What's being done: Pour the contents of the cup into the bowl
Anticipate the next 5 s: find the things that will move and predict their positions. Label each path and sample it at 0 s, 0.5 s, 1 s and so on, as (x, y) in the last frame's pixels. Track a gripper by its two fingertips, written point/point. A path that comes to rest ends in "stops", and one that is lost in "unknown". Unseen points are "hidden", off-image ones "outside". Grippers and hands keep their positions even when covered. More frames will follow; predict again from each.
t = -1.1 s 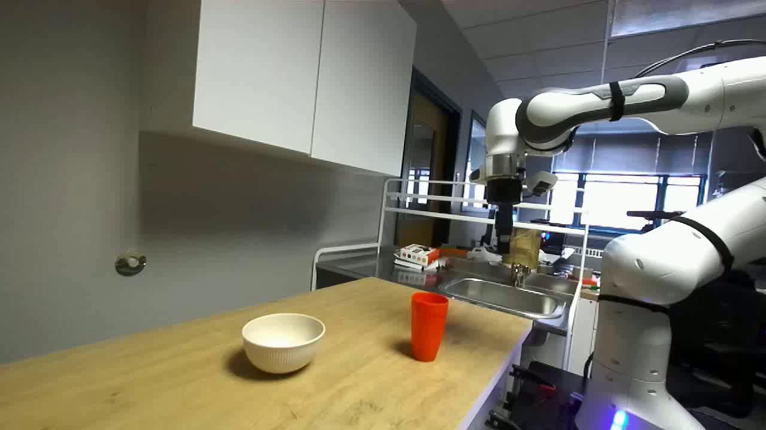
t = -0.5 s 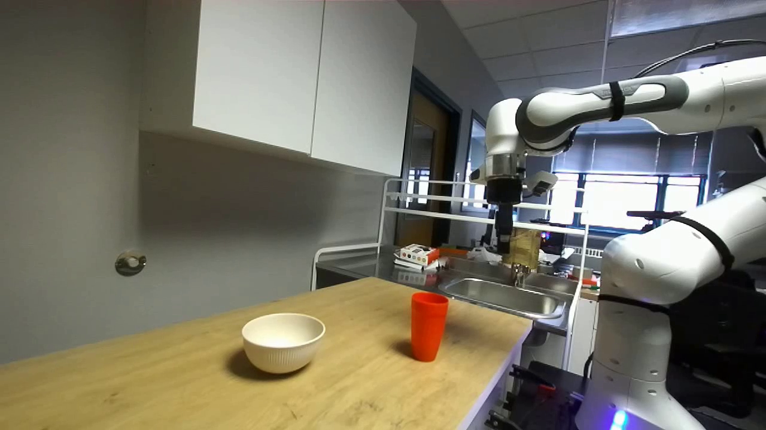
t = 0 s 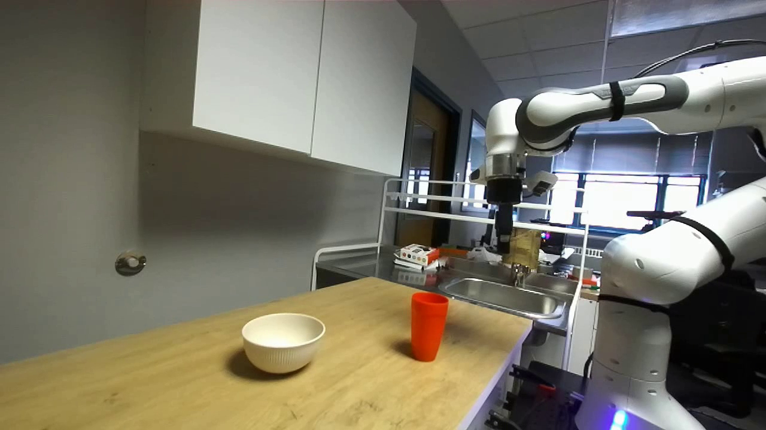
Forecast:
red plastic cup: (429, 326) (429, 326) (429, 326) (429, 326) (429, 326) (428, 326) (423, 324) (416, 320) (396, 303) (375, 287) (352, 283)
gripper: (500, 253)/(503, 253) (500, 255)/(502, 255) (482, 267)/(480, 270) (460, 283)/(451, 286) (446, 294)/(433, 298) (439, 307)/(429, 311) (434, 312)/(432, 313) (424, 306)/(423, 306) (406, 291)/(405, 291) (384, 272)/(383, 273) (364, 268)/(362, 269)

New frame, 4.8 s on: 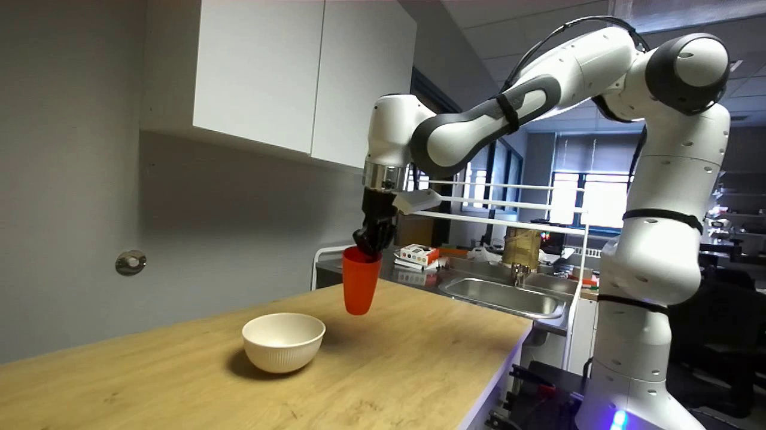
red plastic cup: (360, 279) (340, 288) (323, 290) (307, 289) (296, 287) hidden hidden hidden (303, 278) (297, 277) (292, 276)
gripper: (371, 267)/(370, 267) (353, 272)/(351, 273) (334, 268)/(333, 270) (318, 269)/(317, 271) (310, 263)/(309, 265) (315, 255)/(315, 257) (328, 261)/(327, 263) (331, 259)/(330, 260) (318, 262)/(317, 264) (308, 267)/(307, 269) (304, 260)/(303, 262)

